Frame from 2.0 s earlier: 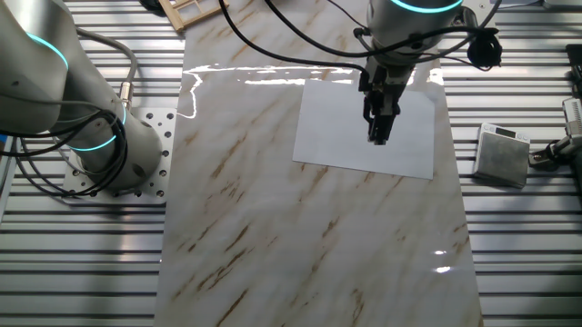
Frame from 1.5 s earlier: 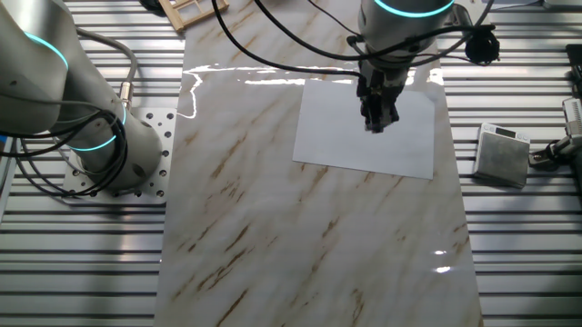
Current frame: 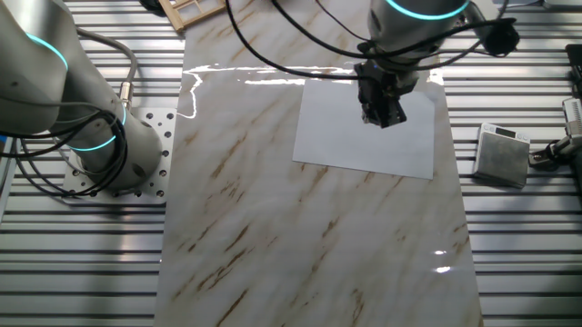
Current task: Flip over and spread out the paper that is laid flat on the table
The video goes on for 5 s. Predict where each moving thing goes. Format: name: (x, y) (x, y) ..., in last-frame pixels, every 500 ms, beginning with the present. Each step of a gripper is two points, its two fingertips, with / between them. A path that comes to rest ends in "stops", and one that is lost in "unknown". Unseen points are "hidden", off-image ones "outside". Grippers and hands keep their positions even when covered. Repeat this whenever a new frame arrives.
gripper: (368, 119)/(368, 119) (367, 119)/(367, 119) (368, 119)/(368, 119) (390, 112)/(390, 112) (420, 102)/(420, 102) (424, 99)/(424, 99) (424, 99)/(424, 99) (425, 98)/(425, 98) (438, 92)/(438, 92) (453, 84)/(453, 84) (448, 84)/(449, 91)

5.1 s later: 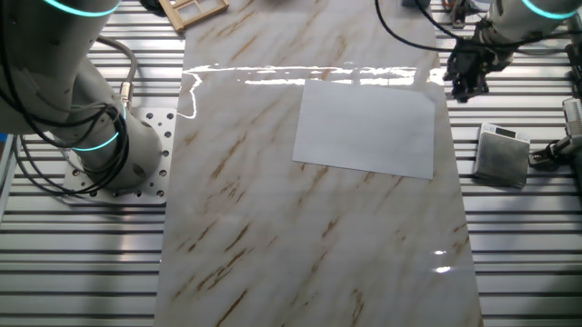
gripper: (444, 85)/(447, 99) (437, 88)/(437, 105) (435, 88)/(436, 105) (437, 87)/(435, 104) (444, 84)/(442, 100) (443, 82)/(443, 98) (436, 87)/(436, 99) (435, 91)/(435, 99) stops

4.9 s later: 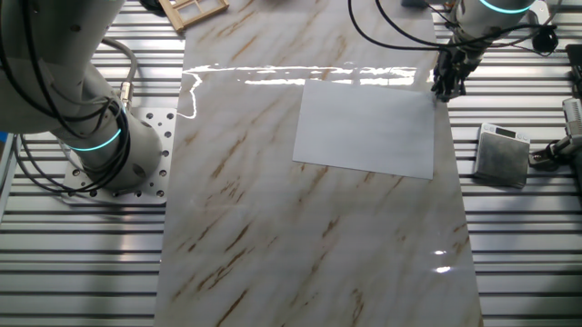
white paper sheet: (366, 129) (364, 130) (362, 131) (361, 131) (361, 131) (359, 132) (358, 132) (355, 132) (353, 133) (353, 132) (356, 129)
gripper: (435, 94)/(436, 101) (433, 96)/(434, 103) (431, 97)/(432, 104) (431, 100)/(431, 101) (431, 99)/(431, 99) (431, 95)/(431, 95) (429, 92)/(429, 92) (424, 90)/(424, 90) (421, 88)/(421, 88) (424, 83)/(424, 83) (423, 80)/(423, 80)

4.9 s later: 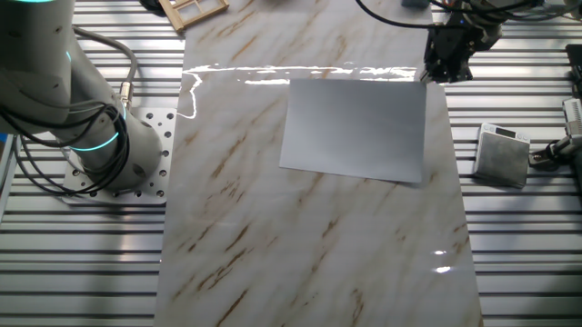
gripper: (424, 81)/(424, 81) (423, 80)/(423, 80) (423, 80)/(423, 80) (424, 79)/(424, 79) (423, 80)/(423, 80) (423, 80)/(423, 80) (423, 80)/(423, 80) (424, 75)/(424, 75) (417, 75)/(417, 75) (410, 81)/(410, 81) (409, 81)/(409, 81)

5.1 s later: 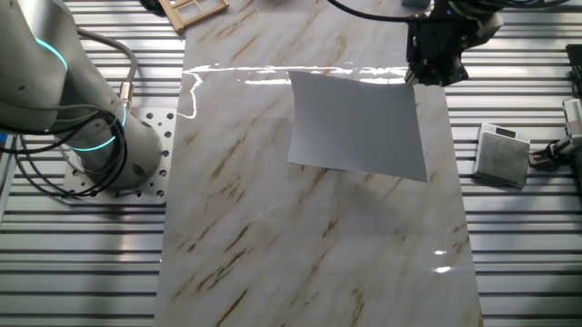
white paper sheet: (356, 126) (356, 126) (356, 126) (357, 116) (359, 105) (361, 100) (373, 91) (387, 71) (400, 54) (403, 48) (405, 47)
gripper: (409, 81)/(409, 81) (408, 82)/(408, 82) (410, 81)/(410, 81) (410, 61)/(410, 61) (398, 44)/(398, 44) (397, 42)/(397, 42) (428, 15)/(428, 15) outside outside stops

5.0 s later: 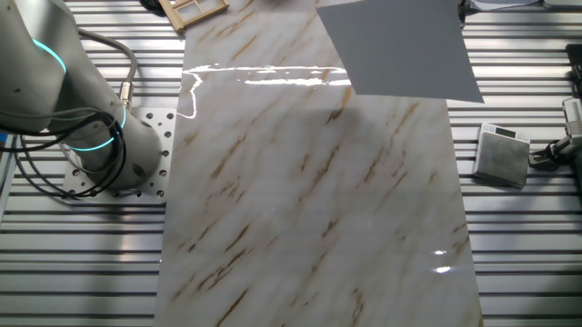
white paper sheet: (405, 47) (397, 57) (389, 67) (379, 88) (375, 93) (373, 98) (371, 103) (368, 107) (367, 109) (367, 120) (368, 131)
gripper: outside outside (424, 15)/(424, 15) (406, 32)/(406, 32) (401, 39)/(401, 39) (395, 46)/(395, 46) (392, 54)/(392, 54) (390, 59)/(390, 59) (387, 61)/(387, 61) stops

